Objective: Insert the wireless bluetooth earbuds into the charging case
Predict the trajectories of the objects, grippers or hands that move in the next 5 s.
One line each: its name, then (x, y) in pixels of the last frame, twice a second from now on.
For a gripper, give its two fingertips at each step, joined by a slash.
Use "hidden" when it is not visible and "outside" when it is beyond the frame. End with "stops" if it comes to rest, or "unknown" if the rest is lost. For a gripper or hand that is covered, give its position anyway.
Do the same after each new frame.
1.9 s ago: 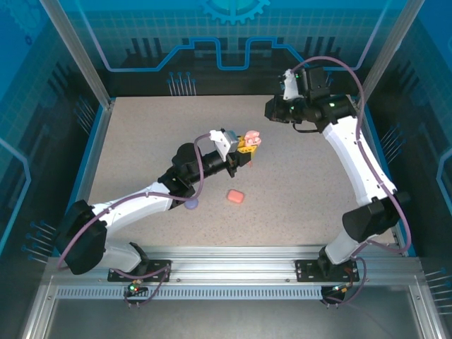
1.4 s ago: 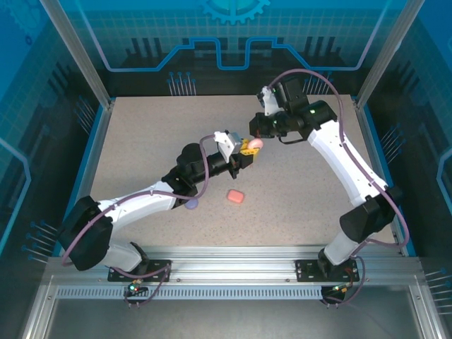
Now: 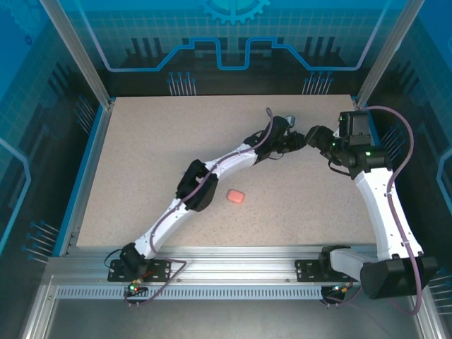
robot's left gripper: (301, 143)/(304, 142) (292, 150)/(295, 148) (286, 151)/(303, 143) (269, 149)/(291, 145) (251, 142)/(276, 148) (271, 131)/(296, 140) (312, 91)/(333, 111) (320, 87)/(338, 108) (282, 122)/(301, 138) (302, 89)/(323, 109) (276, 46)/(288, 54)
robot's right gripper: (311, 136)/(326, 147) (311, 142)/(326, 154) (311, 143)/(326, 154) (311, 142)/(326, 154) (311, 142)/(326, 154) (311, 142)/(327, 153) (313, 142)/(329, 154) (312, 143)/(328, 156) (306, 145)/(322, 157) (312, 149)/(329, 161) (310, 149)/(326, 160)

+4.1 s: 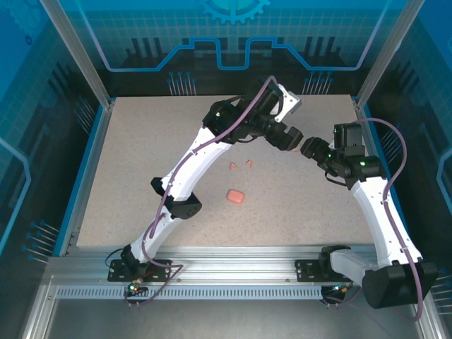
robot's left gripper: (275, 121)/(296, 137) (310, 70)/(329, 89) (280, 64)/(295, 72) (260, 91)/(281, 105) (225, 102)/(247, 122) (170, 134)/(197, 150) (165, 154)/(191, 159) (162, 152)/(185, 146) (162, 151)/(181, 139) (164, 148)/(182, 137) (165, 147)/(183, 136)
robot's right gripper: (307, 148)/(323, 159) (312, 150)/(329, 161) (309, 148)/(325, 160) (301, 147)/(318, 157) (300, 146)/(316, 157) (287, 150)/(305, 159) (258, 174)/(277, 180) (226, 175)/(246, 180) (228, 187)/(246, 193) (226, 190)/(244, 197) (227, 194)/(244, 200)

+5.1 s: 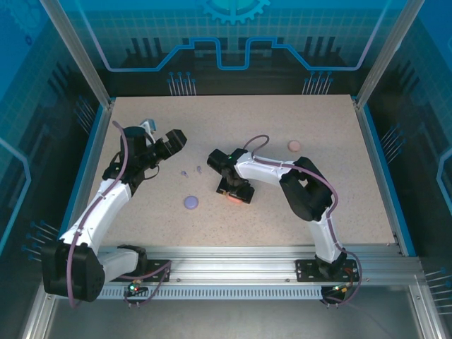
rectangular coral charging case: (236, 196) (241, 195) (248, 188) (250, 178) (245, 173) (241, 172) (239, 171) (237, 169) (236, 168) (237, 169) (241, 167)
robot's left gripper: (166, 147)/(183, 136) (168, 148)/(184, 136) (190, 164)/(205, 155) (215, 178)/(229, 174) (222, 180)/(235, 178) (225, 177)/(237, 175) (228, 171)/(237, 170) (230, 171)/(237, 169) (232, 169)/(235, 168) (234, 166)/(236, 165) (240, 166)/(242, 167)
robot's right gripper: (227, 194)/(244, 200) (230, 194)/(243, 199) (246, 182)/(257, 189) (247, 175)/(257, 184) (242, 168)/(251, 178) (234, 166)/(242, 177) (232, 164)/(240, 175) (230, 164)/(239, 175) (229, 163)/(238, 174) (237, 146)/(247, 162) (259, 149)/(272, 159)

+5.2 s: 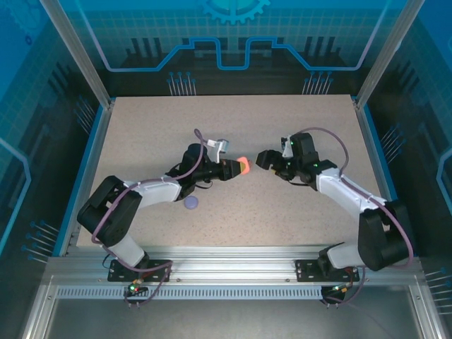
rectangular coral charging case: (242, 166) (246, 164) (246, 161) (247, 160) (247, 159) (247, 159) (248, 159) (249, 157) (251, 156) (252, 155) (247, 155)
robot's left gripper: (241, 166)/(243, 166) (245, 164)/(247, 165) (244, 162)/(246, 162) (244, 161)/(247, 162) (246, 160)/(248, 161) (246, 161)/(248, 161) (246, 159)/(248, 160) (248, 158)/(250, 159) (247, 158)/(254, 160) (228, 136)/(240, 141) (231, 147)/(241, 152)
robot's right gripper: (257, 161)/(271, 168) (250, 158)/(260, 162) (260, 165)/(269, 171) (261, 159)/(267, 161) (254, 160)/(258, 162) (252, 159)/(254, 160) (253, 160)/(256, 162) (253, 160)/(255, 161) (255, 160)/(255, 160) (261, 156)/(261, 156) (254, 154)/(254, 154)

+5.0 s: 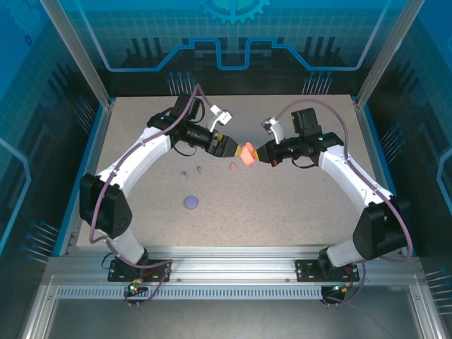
rectangular coral charging case: (247, 155) (245, 161) (244, 162) (244, 161) (243, 160) (229, 147) (204, 128) (182, 112) (176, 109) stops
robot's left gripper: (231, 147)/(241, 152) (240, 160)/(246, 163) (241, 165)/(245, 167) (242, 167)/(245, 168) (243, 167)/(245, 167) (232, 150)/(234, 152) (202, 126)/(206, 128) (182, 114)/(188, 115) (178, 113)/(184, 114) stops
robot's right gripper: (254, 154)/(254, 154) (250, 162)/(250, 162) (251, 162)/(251, 162) (251, 162)/(251, 162) (251, 161)/(256, 158) (274, 143)/(287, 145) (251, 162)/(266, 166) (234, 156)/(249, 162) (229, 160)/(242, 165) (229, 165)/(241, 169) (229, 165)/(238, 167)

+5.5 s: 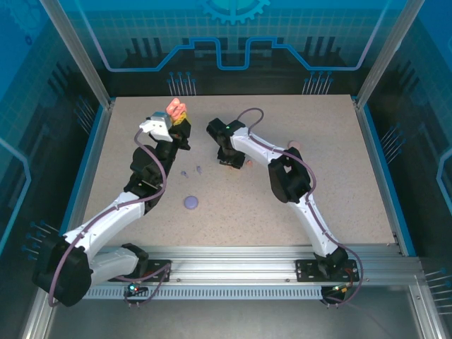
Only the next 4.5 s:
rectangular coral charging case: (176, 109) (177, 111) (183, 112) (198, 114) (207, 111) (213, 109) (214, 109) (215, 110) (216, 111) (218, 114)
robot's left gripper: (178, 113)/(184, 114) (179, 114)/(185, 115) (185, 115)/(190, 116) (200, 117)/(204, 120) (209, 114)/(214, 117) (215, 112)/(220, 115) (217, 113)/(221, 116) (217, 113)/(221, 116) (217, 115)/(222, 118) (219, 117)/(224, 120)
robot's right gripper: (229, 165)/(235, 167) (230, 165)/(234, 166) (234, 152)/(238, 153) (247, 114)/(251, 115) (241, 101)/(246, 101) (219, 103)/(223, 102) (213, 103)/(216, 102) (213, 107)/(216, 106) (214, 108)/(217, 108) (217, 112)/(220, 112)

